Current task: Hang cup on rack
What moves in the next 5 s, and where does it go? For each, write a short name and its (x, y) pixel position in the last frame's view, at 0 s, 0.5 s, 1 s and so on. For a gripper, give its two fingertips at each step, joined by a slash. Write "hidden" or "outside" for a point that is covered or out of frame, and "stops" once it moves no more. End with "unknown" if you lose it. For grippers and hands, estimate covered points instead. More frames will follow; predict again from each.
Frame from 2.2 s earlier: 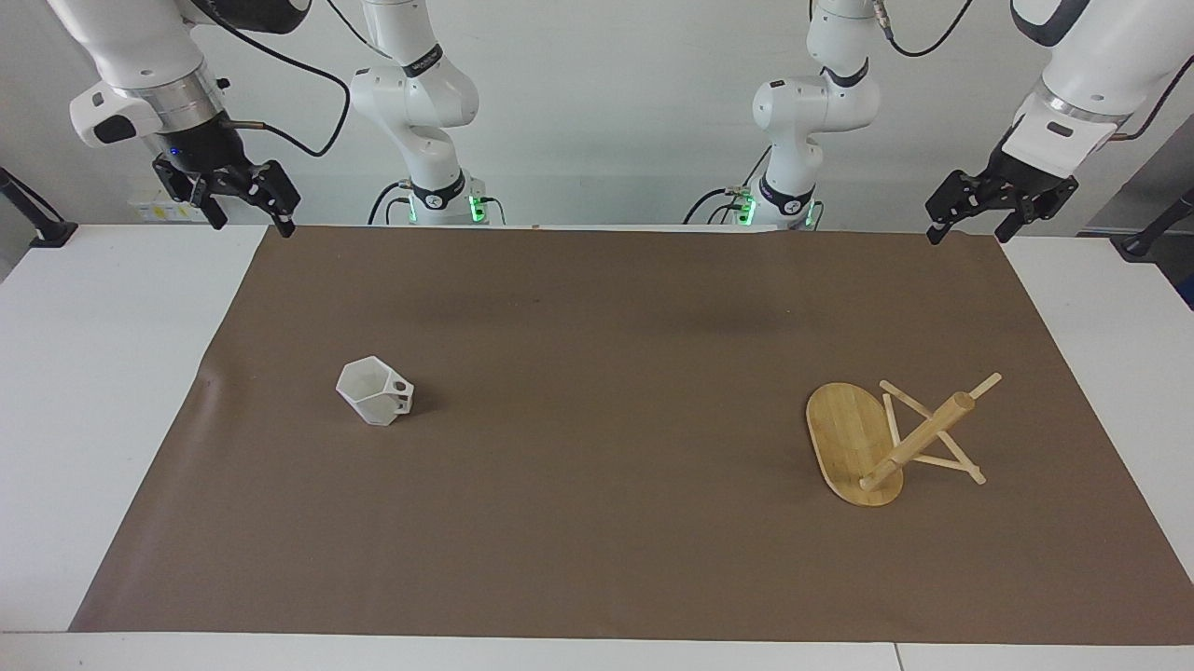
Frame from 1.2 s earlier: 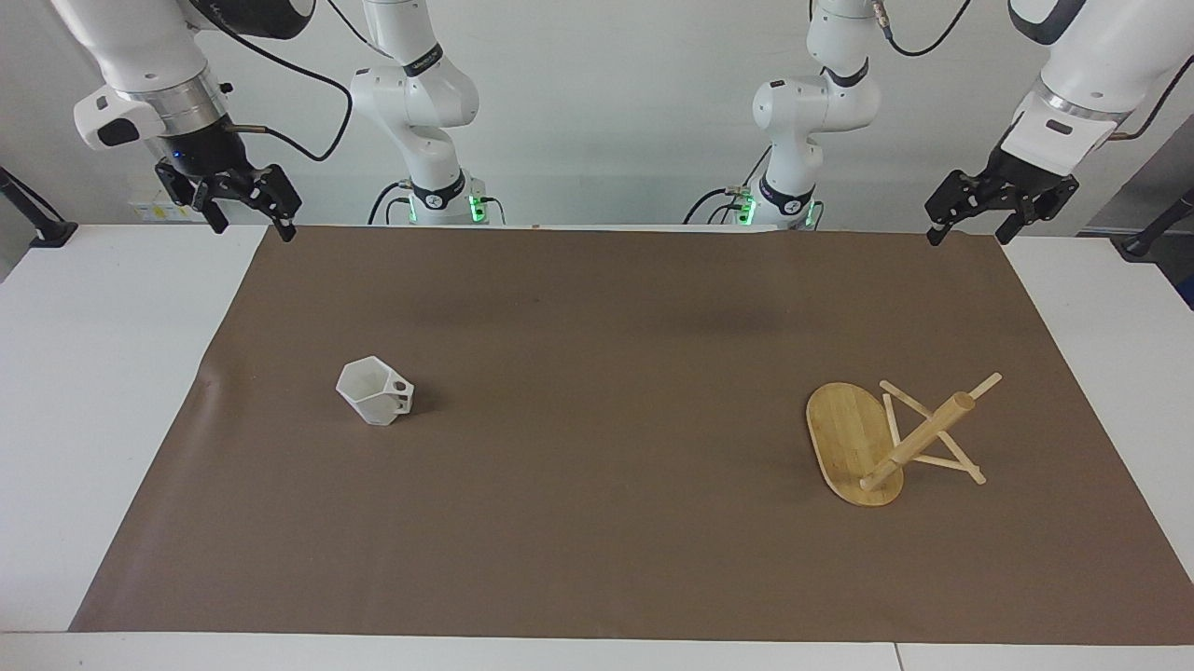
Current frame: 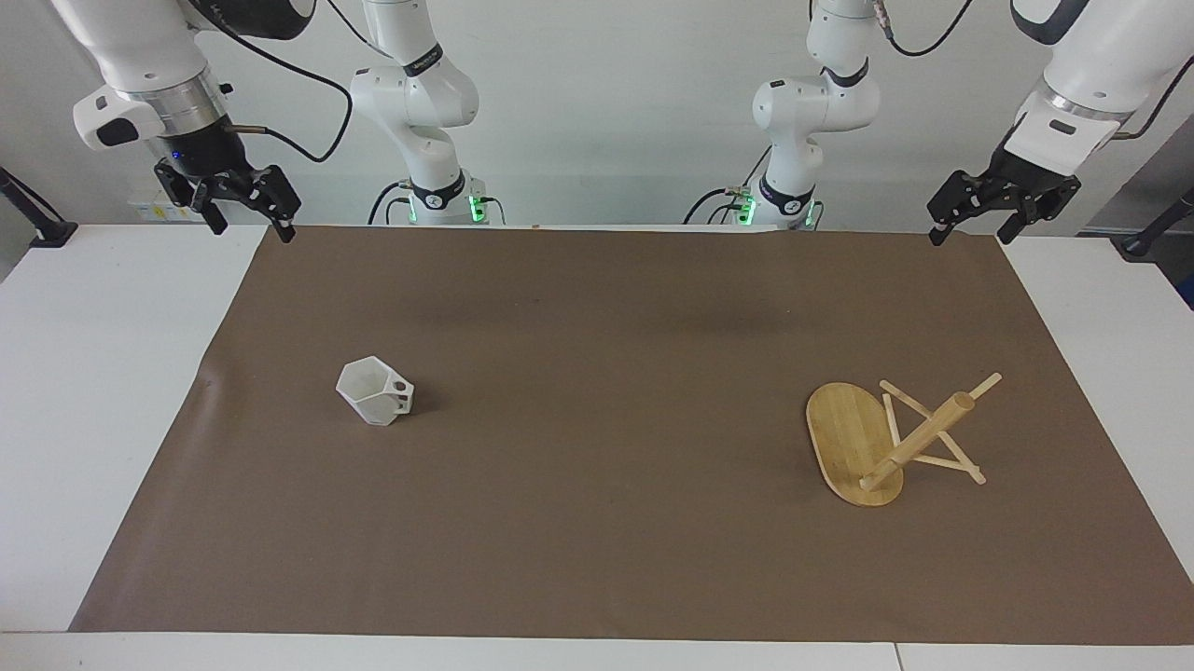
robot's right gripper: (223, 231)/(286, 238) (224, 240)/(288, 246) (232, 272)/(295, 278) (249, 323)/(308, 328) (278, 360)/(334, 365) (299, 372)/(353, 375) (308, 382)/(360, 386) (312, 381)/(364, 385) (330, 386)/(360, 387) (345, 387)/(347, 387) (345, 387)/(347, 388)

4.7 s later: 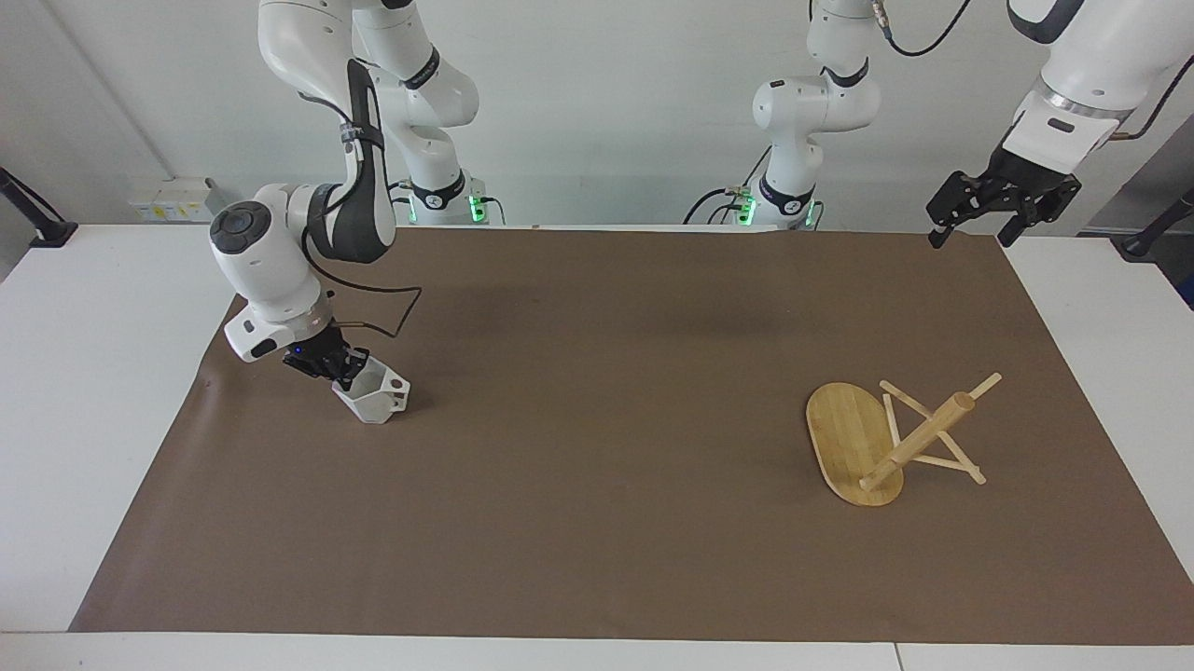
white hexagonal cup: (371, 390) (369, 391) (362, 393) (345, 375) (323, 337) (300, 309) (326, 309) (414, 296) (526, 276) (623, 262) (697, 245)
robot's left gripper: (939, 242)/(1004, 241) (939, 242)/(1004, 241) (939, 242)/(1004, 240) (936, 240)/(1000, 238) (933, 237)/(997, 235) (936, 236)/(1000, 234) (929, 235)/(993, 234) (922, 234)/(985, 232) (882, 233)/(932, 228) (852, 243)/(870, 220) (836, 270)/(824, 225)
robot's right gripper: (345, 387)/(347, 387) (343, 389)/(345, 389) (335, 391)/(337, 391) (318, 372)/(320, 372) (296, 336)/(298, 336) (271, 307)/(274, 307) (297, 306)/(299, 306) (383, 299)/(386, 299) (495, 282)/(497, 281) (596, 265)/(598, 264) (671, 254)/(673, 253)

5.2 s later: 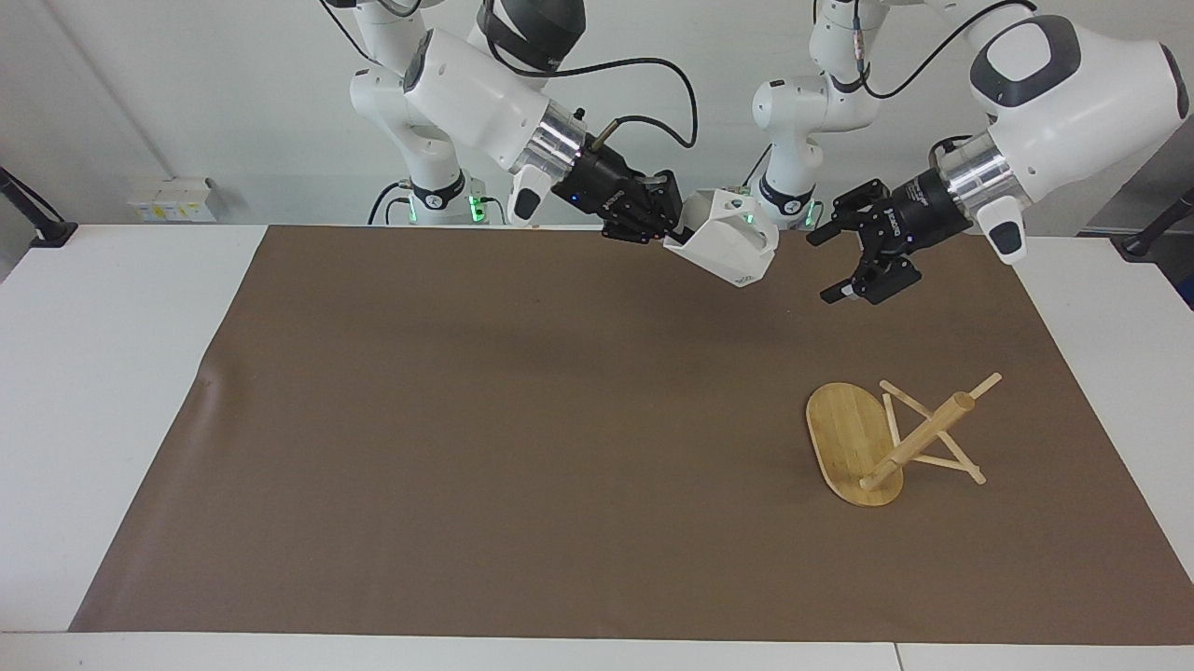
white hexagonal cup: (722, 237) (755, 219) (761, 215) (764, 206) (763, 215) stops
robot's left gripper: (827, 295)/(813, 243) (800, 306)/(791, 248) (793, 288)/(791, 231) (800, 275)/(797, 219) (792, 261)/(793, 207) (789, 255)/(787, 200) (783, 262)/(775, 208) (780, 264)/(772, 210) stops
robot's right gripper: (691, 245)/(693, 244) (721, 226)/(723, 225) (725, 223)/(727, 222) (731, 215)/(733, 214) (727, 224)/(729, 222) stops

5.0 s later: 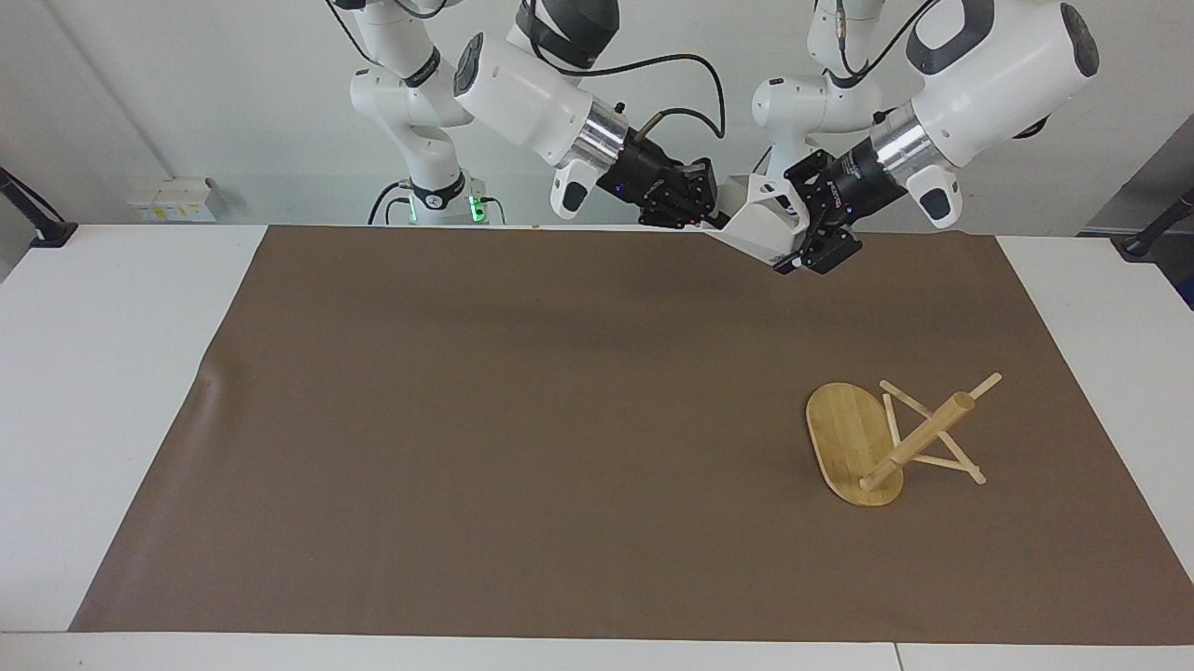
white hexagonal cup: (759, 222) (759, 222) (761, 219) (762, 218) (763, 218) (774, 229) (797, 280) (817, 330) (824, 369) (833, 390) (854, 402)
robot's left gripper: (781, 268)/(768, 215) (782, 265)/(769, 212) (780, 261)/(769, 221) (779, 261)/(769, 222) (784, 261)/(772, 223) (799, 273)/(783, 234) (827, 316)/(797, 280) (846, 351)/(810, 319) (851, 380)/(813, 351) (857, 397)/(817, 370) (875, 406)/(834, 382)
robot's right gripper: (725, 228)/(727, 227) (725, 228)/(727, 227) (726, 226)/(727, 225) (726, 226)/(727, 225) (717, 231)/(735, 220) (696, 235)/(743, 206) (692, 239)/(740, 209) (642, 279)/(696, 250) (536, 328)/(595, 303) (417, 343)/(481, 327) (304, 341)/(372, 337)

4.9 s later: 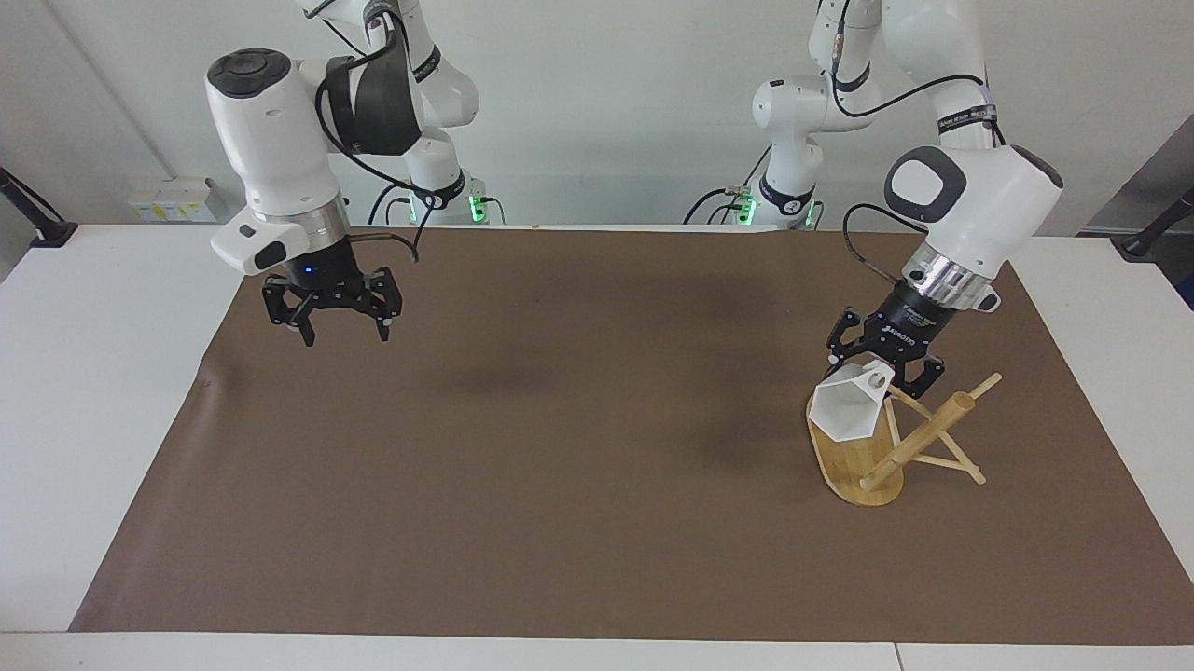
white hexagonal cup: (851, 401) (869, 410) (883, 420) (897, 427) stops
robot's left gripper: (872, 405)/(831, 380) (884, 413)/(841, 391) (893, 420)/(850, 400) (899, 423)/(858, 407) (895, 424)/(855, 409) (902, 421)/(847, 401) (899, 401)/(843, 374) (913, 356)/(856, 320) (888, 321)/(863, 275) (880, 302)/(893, 267) (886, 281)/(932, 266)
robot's right gripper: (318, 342)/(387, 336) (261, 330)/(329, 332) (253, 297)/(319, 301) (239, 258)/(305, 263) (225, 242)/(290, 248) stops

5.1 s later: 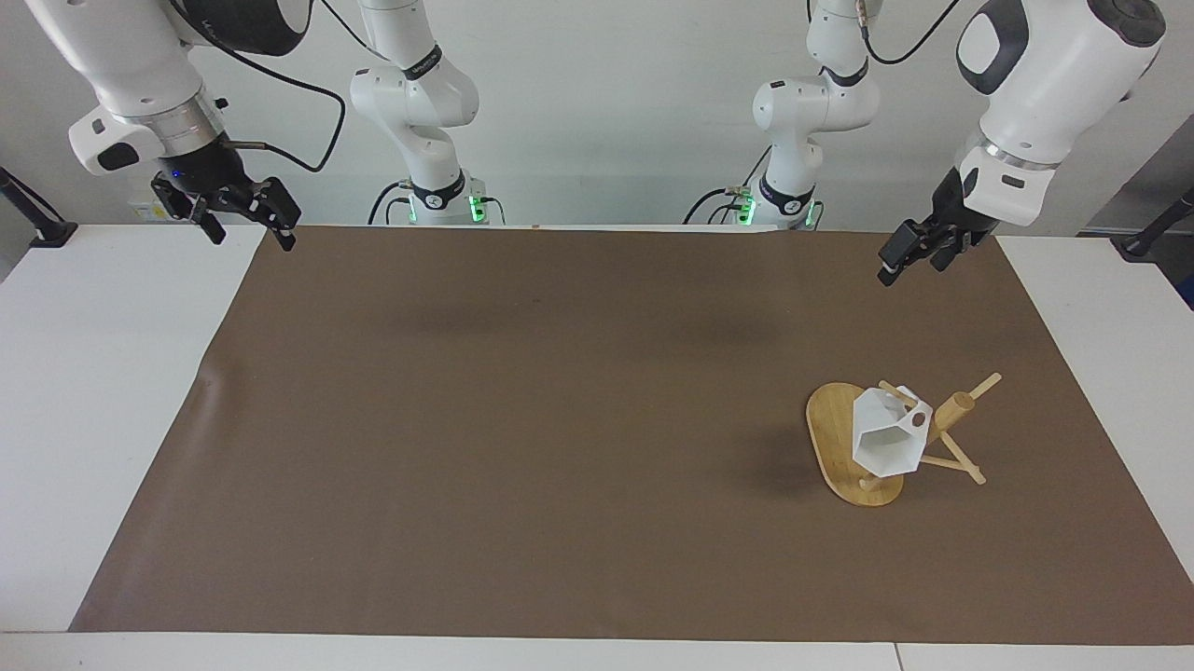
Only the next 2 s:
robot's left gripper: (888, 279)/(938, 266) (897, 261)/(957, 259) (898, 254)/(960, 253) (896, 252)/(958, 251) (907, 249)/(969, 246)

